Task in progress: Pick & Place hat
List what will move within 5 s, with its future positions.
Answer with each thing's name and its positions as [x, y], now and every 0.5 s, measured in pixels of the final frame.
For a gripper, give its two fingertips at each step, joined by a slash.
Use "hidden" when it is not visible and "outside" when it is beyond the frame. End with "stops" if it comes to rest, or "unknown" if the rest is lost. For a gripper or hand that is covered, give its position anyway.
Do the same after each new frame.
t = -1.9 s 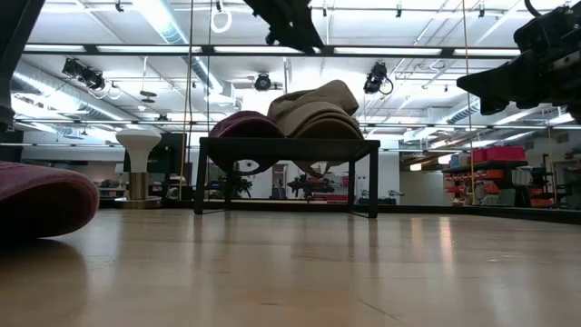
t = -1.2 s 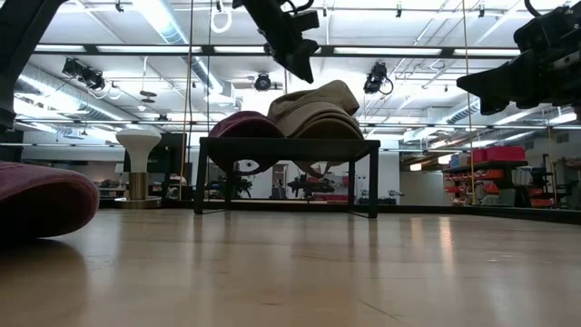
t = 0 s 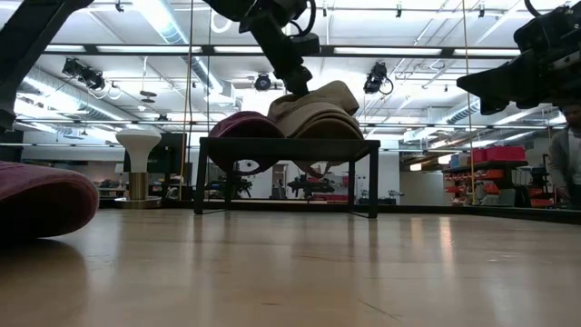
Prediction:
tan baseball cap: [314, 105] [314, 106] [317, 103] [324, 88] [325, 89] [325, 89] [326, 90] [324, 102] stops
robot's left gripper: [303, 92]/[308, 98] [302, 97]/[303, 98] [307, 89]/[307, 89] [313, 64]/[313, 64] [312, 60]/[312, 60] [315, 64]/[316, 64] [318, 65]/[319, 65] [316, 63]/[320, 68] [302, 43]/[308, 46] [289, 55]/[292, 53] [257, 16]/[253, 3]

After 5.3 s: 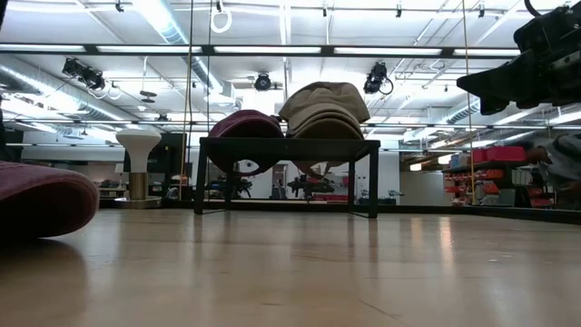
maroon baseball cap: [41, 201] [41, 201] [41, 201] [41, 201] [41, 201] [44, 180] [52, 127] [60, 74] [75, 38] [125, 41] [179, 59]
robot's left gripper: outside outside outside outside outside outside outside outside outside outside [193, 15]/[193, 15]

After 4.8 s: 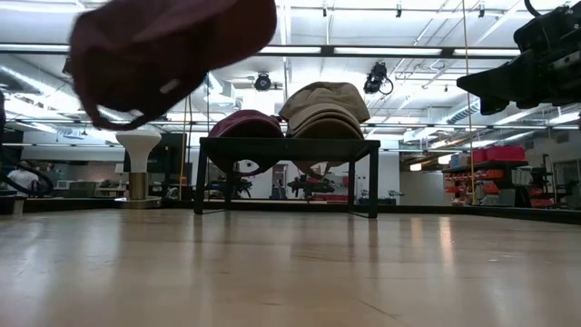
maroon baseball cap: [164, 48] [195, 72] [213, 73] [229, 74] [235, 83] [241, 92] [247, 100] [243, 97] [241, 94] [242, 100] [243, 109]
robot's left gripper: outside [202, 30]/[202, 30] [217, 36]/[217, 36] [234, 42]/[234, 42] [247, 42]/[247, 42] [256, 61]/[256, 61] [256, 69]/[256, 69] [249, 68]/[249, 68] [247, 65]/[247, 65] [245, 69]/[245, 69] [246, 80]/[246, 80]

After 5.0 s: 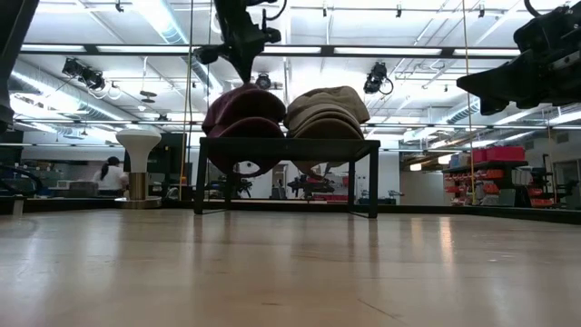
robot's left gripper: [246, 81]/[246, 81] [247, 88]/[247, 88] [253, 86]/[250, 87] [257, 85]/[247, 89] [259, 79]/[247, 84] [262, 51]/[254, 59] [265, 35]/[262, 37] [266, 22]/[266, 22] [258, 39]/[258, 39] [211, 70]/[211, 70] [172, 85]/[172, 85]

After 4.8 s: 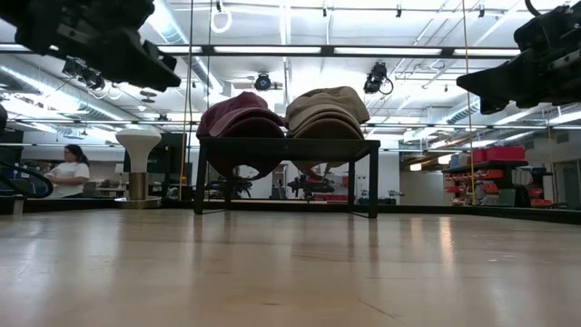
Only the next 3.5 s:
robot's left gripper: [184, 77]/[184, 77] [155, 90]/[155, 90] [134, 97]/[134, 97] [132, 65]/[132, 65] [135, 48]/[135, 48] [133, 69]/[132, 69] [139, 71]/[135, 69] [139, 70]/[135, 68]

